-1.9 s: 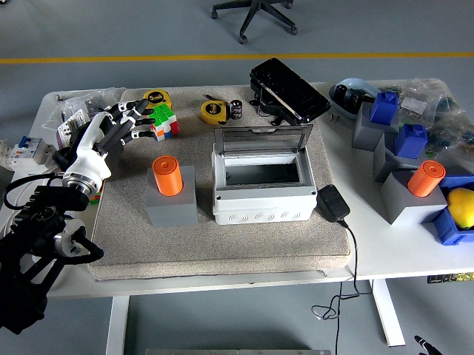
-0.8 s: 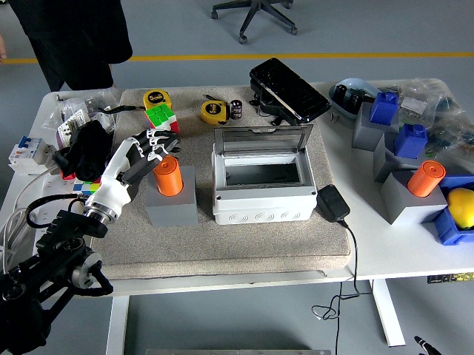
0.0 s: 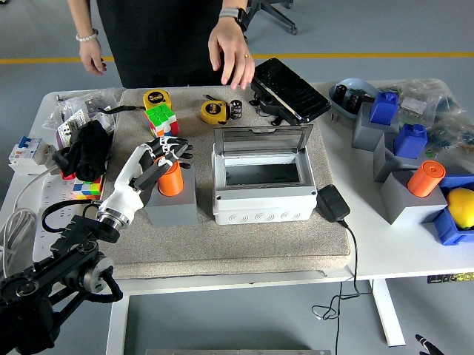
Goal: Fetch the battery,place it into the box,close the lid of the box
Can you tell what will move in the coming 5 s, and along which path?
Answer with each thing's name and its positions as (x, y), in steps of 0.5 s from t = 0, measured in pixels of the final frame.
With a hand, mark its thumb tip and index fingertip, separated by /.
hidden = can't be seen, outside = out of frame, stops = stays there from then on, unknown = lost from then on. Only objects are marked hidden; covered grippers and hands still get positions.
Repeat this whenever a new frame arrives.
orange cylindrical battery: (168, 176) (169, 177) (170, 178) (172, 178) (174, 179) (175, 178) (177, 164) (214, 165) (265, 171) (277, 165) (272, 169)
left robot hand: (186, 145)/(186, 141) (184, 144)/(178, 145) (186, 145)/(174, 150) (193, 150)/(178, 155) (204, 167)/(181, 161) (210, 170)/(181, 163) (213, 155)/(181, 149) (256, 175)/(225, 159) (308, 192)/(285, 171) (318, 186)/(302, 167) (315, 190)/(303, 168)
human hand on the left: (103, 70)/(101, 75) (136, 58)/(135, 63) (143, 63)/(141, 67) (143, 69)/(141, 74) (144, 71)/(142, 76) (144, 72)/(143, 77) stops
human hand on the right: (216, 70)/(224, 84) (232, 112)/(244, 130) (238, 126)/(250, 146) stops

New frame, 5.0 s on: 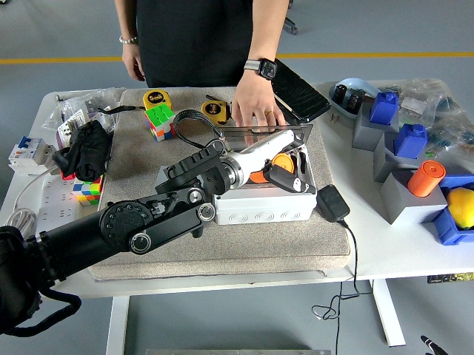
orange cylindrical battery: (272, 169) (270, 170) (263, 172) (272, 176) (280, 178) (280, 179) stops
tinted transparent box lid: (262, 140) (262, 140) (262, 140) (262, 140) (262, 140) (263, 148) (266, 169) (265, 173) stops
left robot hand: (315, 190)/(303, 168) (321, 188)/(310, 165) (339, 170)/(326, 153) (345, 121)/(332, 106) (317, 119)/(304, 101) (306, 148)/(291, 134) (315, 176)/(301, 163) (313, 184)/(300, 175) (298, 112)/(291, 110) (188, 57)/(185, 56) (146, 70)/(137, 65)
human hand on the left: (144, 75)/(143, 81) (144, 75)/(143, 81) (144, 75)/(142, 81) (143, 75)/(141, 81) (143, 75)/(142, 82) (144, 76)/(142, 82) (146, 78)/(144, 84) (152, 67)/(150, 73) (160, 58)/(159, 63) (126, 54)/(125, 60) (62, 121)/(56, 132)
human hand on the right: (237, 126)/(250, 146) (237, 126)/(250, 146) (237, 126)/(250, 146) (237, 126)/(250, 146) (237, 126)/(250, 145) (238, 125)/(250, 146) (239, 124)/(250, 146) (240, 124)/(250, 148) (243, 129)/(252, 148) (214, 127)/(232, 144) (119, 113)/(134, 122)

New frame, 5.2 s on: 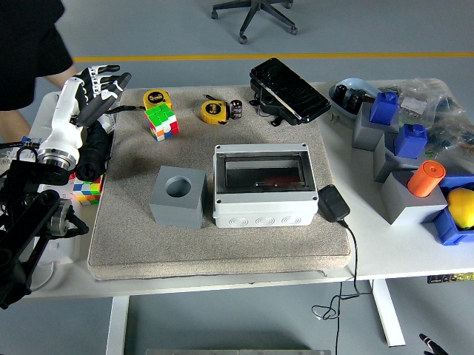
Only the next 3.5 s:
left robot hand: (129, 75)/(118, 68) (119, 77)/(106, 68) (109, 52)/(103, 50) (102, 27)/(108, 33) (115, 48)/(122, 54) (133, 87)/(125, 80) (130, 90)/(126, 87) (127, 90)/(125, 89)

